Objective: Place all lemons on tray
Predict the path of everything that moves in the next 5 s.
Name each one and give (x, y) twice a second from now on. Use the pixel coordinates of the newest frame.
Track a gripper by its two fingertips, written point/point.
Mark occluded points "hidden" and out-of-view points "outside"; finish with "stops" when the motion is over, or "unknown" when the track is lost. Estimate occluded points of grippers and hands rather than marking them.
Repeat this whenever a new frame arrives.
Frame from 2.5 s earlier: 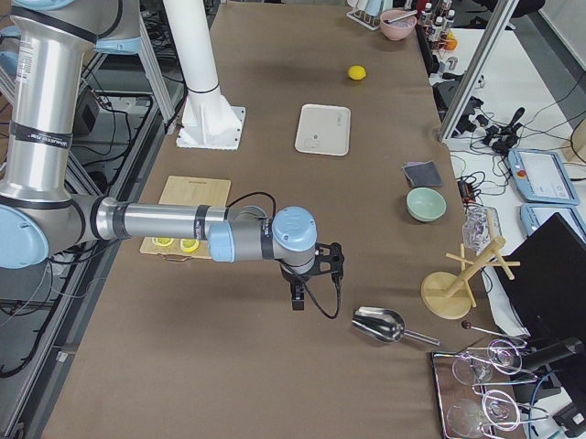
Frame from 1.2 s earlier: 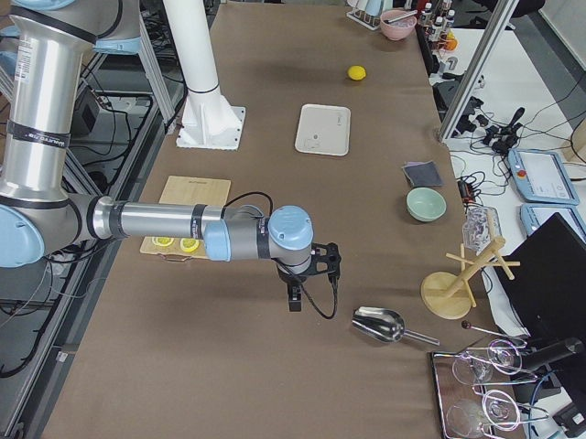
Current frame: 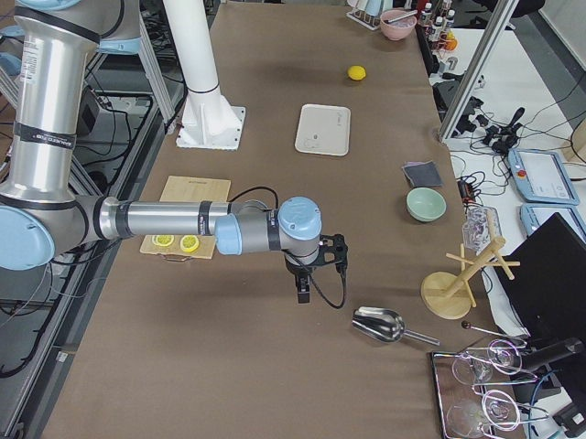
robot's left gripper: outside outside outside/(339, 0) outside/(340, 6) (350, 10)/(344, 17) (354, 23)/(349, 29) (355, 39)/(352, 46) (355, 50)/(353, 58) (355, 60)/(353, 68) (354, 67)/(351, 76) (352, 71)/(349, 80)
robot's right gripper: (301, 266)/(303, 297) (301, 264)/(303, 295) (301, 261)/(304, 292) (303, 260)/(307, 291) (305, 258)/(309, 289) (307, 247)/(308, 278) (313, 237)/(311, 265) (313, 231)/(310, 257) (320, 220)/(316, 245) (327, 215)/(322, 240) (327, 217)/(322, 241)

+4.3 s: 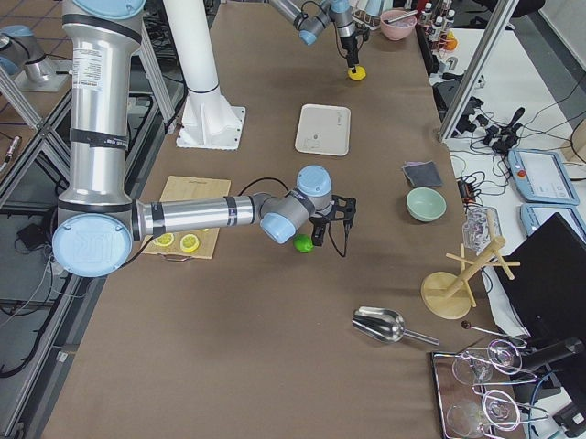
yellow lemon: (357, 73) (360, 70) (362, 66) (364, 63) (367, 61) (369, 58) (366, 64) (359, 79) (353, 93) hidden hidden
green lime: (303, 243) (303, 243) (303, 243) (303, 243) (303, 244) (304, 244) (307, 232) (314, 209) (320, 185) (321, 165) (321, 145)
robot's left gripper: (354, 65)/(352, 74) (353, 69)/(350, 79) (354, 71)/(351, 79) (360, 63)/(358, 69) (361, 60)/(360, 65) (363, 57)/(362, 62) (365, 59)/(364, 63) (358, 74)/(358, 78) (348, 93)/(349, 97) (336, 107)/(335, 112) (329, 110)/(328, 115)
robot's right gripper: (324, 216)/(320, 241) (327, 216)/(322, 240) (325, 217)/(320, 241) (316, 220)/(310, 243) (307, 229)/(299, 252) (304, 232)/(297, 254) (302, 235)/(297, 254) (303, 223)/(300, 237) (318, 180)/(316, 193) (324, 153)/(322, 165) (323, 139)/(321, 151)

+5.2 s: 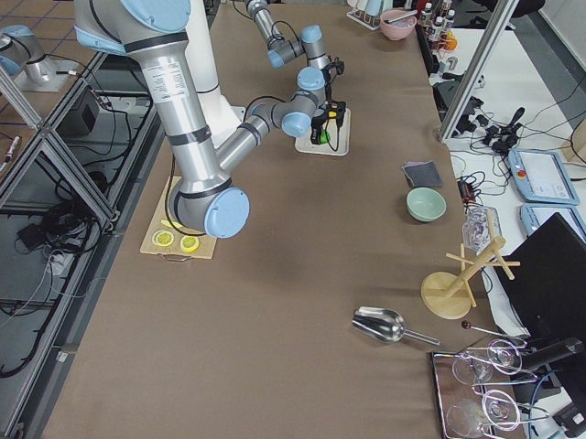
robot's left gripper: (329, 107)/(327, 113) (339, 91)/(337, 97) (357, 66)/(353, 72) (361, 33)/(357, 39) (358, 16)/(354, 22) (358, 13)/(353, 20) outside/(352, 6) outside/(341, 5) outside outside outside
robot's right gripper: (320, 133)/(318, 145) (309, 125)/(308, 136) (311, 128)/(310, 139) (318, 132)/(317, 144) (340, 130)/(340, 148) (359, 157)/(359, 178) (370, 192)/(376, 214) (334, 220)/(344, 246) (304, 253)/(307, 283) (300, 258)/(301, 289) (300, 260)/(300, 291)

